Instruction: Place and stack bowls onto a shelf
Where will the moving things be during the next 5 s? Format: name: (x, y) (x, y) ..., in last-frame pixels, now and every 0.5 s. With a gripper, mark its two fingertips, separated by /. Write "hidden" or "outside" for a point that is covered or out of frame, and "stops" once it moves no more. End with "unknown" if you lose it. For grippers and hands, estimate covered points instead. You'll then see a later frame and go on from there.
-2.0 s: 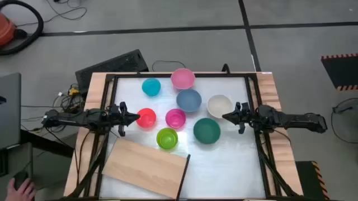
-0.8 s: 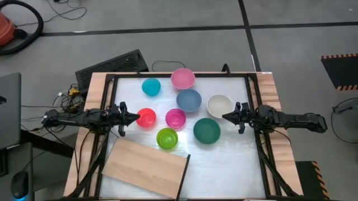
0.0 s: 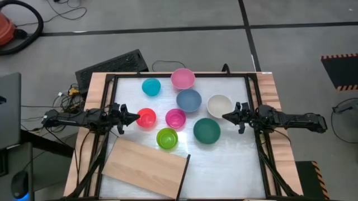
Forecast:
robot's left gripper: (140, 116)/(140, 116) (140, 115)/(140, 115) (139, 112)/(139, 112) (136, 106)/(136, 107) (121, 93)/(118, 94) (117, 82)/(115, 84) (143, 104)/(141, 108) (154, 106)/(154, 111) (157, 111)/(158, 116) (156, 113)/(159, 121) (142, 112)/(144, 119)
robot's right gripper: (222, 116)/(222, 116) (222, 115)/(222, 115) (222, 111)/(222, 111) (225, 104)/(225, 104) (237, 94)/(237, 93) (242, 85)/(242, 80) (222, 113)/(225, 107) (218, 129)/(221, 121) (217, 129)/(220, 121) (214, 125)/(217, 117) (202, 125)/(201, 116)

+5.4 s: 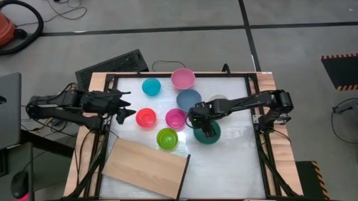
dark green bowl: (207, 131) (207, 132) (192, 135) (170, 135) (148, 136) (155, 159) (160, 171) (164, 170) (166, 172) (167, 174) (167, 175)
robot's left gripper: (130, 104)/(135, 111) (129, 104)/(134, 111) (129, 103)/(134, 110) (127, 101)/(133, 107) (116, 100)/(124, 105) stops
robot's right gripper: (202, 127)/(199, 118) (201, 124)/(201, 121) (204, 114)/(204, 114) (176, 98)/(176, 98) (153, 126)/(153, 126) (157, 154)/(158, 154) (166, 155)/(166, 154) (168, 157)/(168, 156) (171, 159)/(171, 157) (171, 163)/(172, 156) (168, 150)/(169, 143)

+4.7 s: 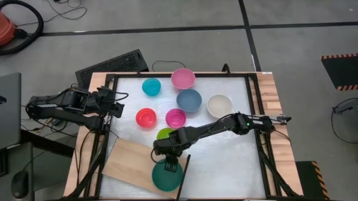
small red bowl: (146, 118) (146, 118) (146, 118) (146, 118) (146, 118) (146, 118) (146, 118) (149, 115) (148, 111) (141, 128) (134, 142)
robot's left gripper: (116, 100)/(124, 105) (124, 104)/(132, 108) (132, 107)/(141, 113) (131, 103)/(138, 108) (124, 103)/(131, 107) (123, 103)/(130, 108) (123, 103)/(130, 107) (122, 103)/(130, 107) (122, 103)/(130, 107) (122, 102)/(130, 106) (130, 111)/(135, 116)
robot's right gripper: (170, 161)/(172, 154) (168, 136)/(171, 129) (175, 124)/(178, 117) (158, 127)/(160, 120) (146, 127)/(146, 121) (145, 127)/(144, 121) (149, 129)/(148, 124) (150, 125)/(150, 124) (149, 114)/(149, 114) (139, 149)/(139, 149) (137, 154)/(137, 154)

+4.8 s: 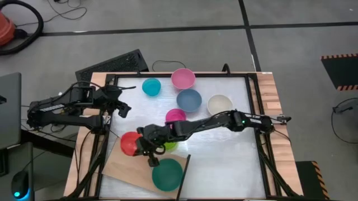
small red bowl: (132, 143) (136, 141) (136, 151) (137, 154) stops
robot's left gripper: (124, 105)/(131, 109) (130, 117)/(133, 121) (132, 120)/(136, 124) (132, 119)/(136, 123) (132, 119)/(136, 123) (132, 119)/(136, 122) (132, 118)/(136, 123) (132, 116)/(137, 120) (143, 117)/(147, 122) (157, 124)/(161, 130) (150, 113)/(154, 119)
robot's right gripper: (135, 155)/(135, 155) (139, 153)/(139, 152) (138, 162)/(138, 161) (140, 165)/(140, 164) (141, 166)/(140, 163) (145, 157)/(142, 149) (168, 149)/(166, 142) (176, 130)/(177, 123) (188, 128)/(190, 121) (193, 129)/(197, 123) (184, 121)/(185, 114)

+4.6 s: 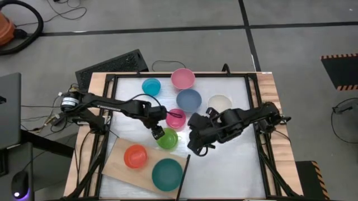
small lime green bowl: (167, 138) (167, 138) (167, 138) (167, 138) (169, 136) (167, 130) (156, 127) (141, 148) (136, 148) (134, 151) (134, 155)
robot's left gripper: (157, 126)/(160, 132) (146, 110)/(150, 115) (131, 101)/(135, 107) (129, 101)/(132, 106) stops
robot's right gripper: (192, 131)/(196, 124) (177, 127)/(178, 121) (179, 142)/(175, 137) (181, 139)/(177, 135) (181, 141)/(176, 138) (175, 134)/(174, 134) (163, 124)/(163, 124) (147, 152)/(147, 152) (148, 143)/(148, 143) (144, 146)/(144, 146) (145, 149)/(145, 149)

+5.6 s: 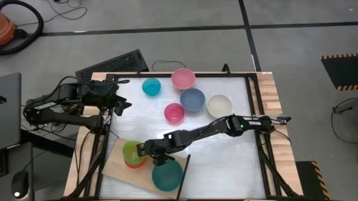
small turquoise bowl: (151, 87) (151, 87) (151, 87) (151, 87) (151, 87) (151, 87) (153, 87) (158, 92) (158, 92) (158, 93) (160, 94)
robot's left gripper: (127, 100)/(131, 104) (127, 100)/(131, 104) (127, 100)/(131, 104) (125, 93)/(131, 97) (137, 83)/(144, 86) (140, 83)/(146, 85) (147, 92)/(151, 94) (149, 112)/(150, 113) (132, 82)/(133, 83) (113, 73)/(114, 74) (112, 73)/(113, 74)
robot's right gripper: (144, 147)/(144, 147) (144, 149)/(142, 149) (144, 146)/(139, 145) (153, 117)/(150, 112) (168, 91)/(169, 85) (172, 99)/(173, 93) (172, 100)/(173, 94) (171, 96)/(172, 90) (151, 93)/(153, 88) (156, 103)/(157, 99) (155, 104)/(156, 103)

